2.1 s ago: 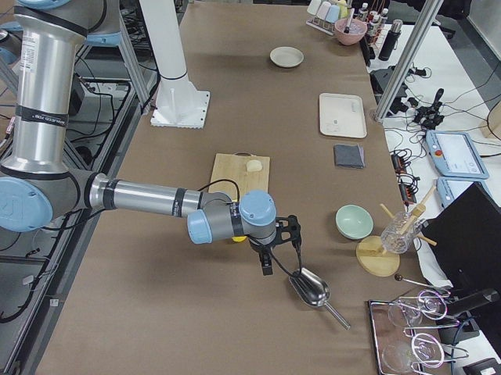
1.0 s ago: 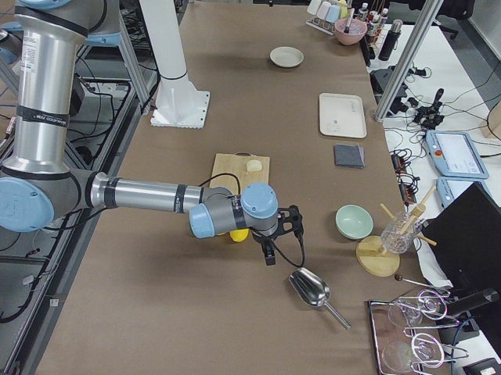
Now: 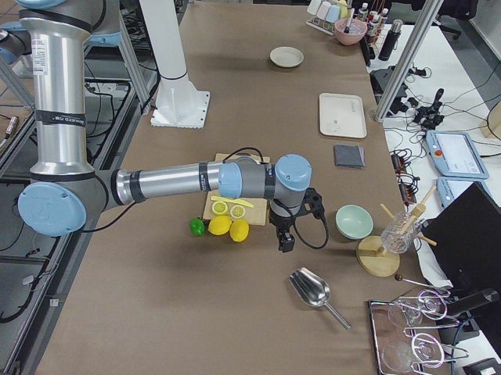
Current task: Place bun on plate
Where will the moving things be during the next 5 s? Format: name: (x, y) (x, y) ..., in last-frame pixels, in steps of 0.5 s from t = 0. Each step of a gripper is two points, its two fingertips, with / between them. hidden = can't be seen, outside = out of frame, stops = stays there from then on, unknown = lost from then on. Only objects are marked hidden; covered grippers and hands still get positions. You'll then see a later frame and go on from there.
round cream plate: (287, 57) (287, 57) (287, 57) (287, 57) (287, 57) (287, 57) (287, 57) (287, 57) (287, 57) (285, 66) (282, 79)
robot's left gripper: outside/(262, 3) outside/(262, 3) outside/(263, 0) outside (275, 4)/(273, 9) (279, 17)/(277, 23) (285, 31)/(284, 37) (287, 41)/(286, 47) (285, 47)/(285, 53) (286, 53)/(286, 55) (290, 55)/(290, 56)
robot's right gripper: (272, 223)/(281, 248) (265, 232)/(274, 258) (264, 232)/(273, 258) (265, 232)/(273, 258) (263, 233)/(272, 260) (261, 235)/(269, 262) (262, 234)/(270, 260) (264, 232)/(273, 258) (265, 230)/(273, 256) (264, 230)/(273, 255) (267, 225)/(276, 250)

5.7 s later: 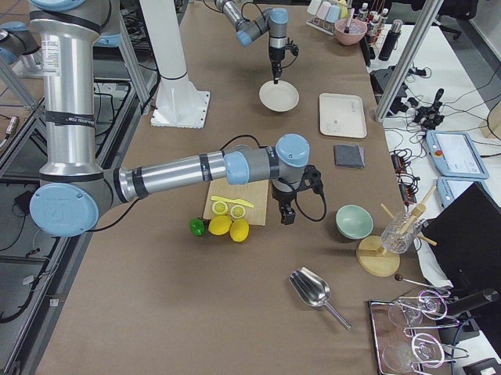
round cream plate: (279, 96) (275, 102) (271, 107) (268, 112) stops
pale bun: hidden hidden hidden (254, 166) (254, 166) (254, 166) (254, 166) (258, 160) (261, 146) (262, 127) (264, 108)
robot's left gripper: (271, 86)/(271, 87) (262, 97)/(262, 98) (262, 98)/(263, 99) (264, 91)/(267, 97) (265, 90)/(268, 96) (265, 89)/(269, 96) (266, 89)/(269, 96) (265, 88)/(269, 95) (268, 70)/(271, 76) (269, 27)/(270, 33) (269, 10)/(268, 16)
robot's right gripper: (275, 197)/(284, 220) (275, 182)/(281, 204) (269, 170)/(276, 191) (262, 149)/(266, 168) (263, 154)/(264, 171) (256, 160)/(258, 174) (251, 163)/(253, 174) (256, 162)/(256, 164) (264, 137)/(264, 139) (262, 113)/(262, 115) (263, 111)/(263, 112)

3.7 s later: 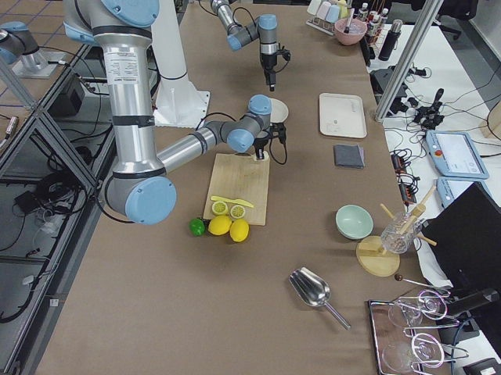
pale bun: (260, 157) (261, 137) (263, 117) (264, 108) (265, 110) stops
robot's left gripper: (266, 84)/(269, 90) (270, 50)/(271, 56) (269, 15)/(269, 20) (269, 10)/(268, 15) (269, 10)/(268, 15) (269, 10)/(268, 15) (269, 10)/(268, 15) (269, 11)/(268, 16) (268, 7)/(266, 13) outside/(264, 6) outside/(260, 6)
robot's right gripper: (260, 153)/(260, 155) (264, 124)/(264, 125) (262, 110)/(262, 111) (264, 112)/(264, 113) (265, 113)/(265, 116) (265, 114)/(265, 119) (266, 109)/(267, 119) (269, 99)/(269, 114) (279, 126)/(281, 143) (277, 193)/(283, 213) (268, 228)/(277, 252)

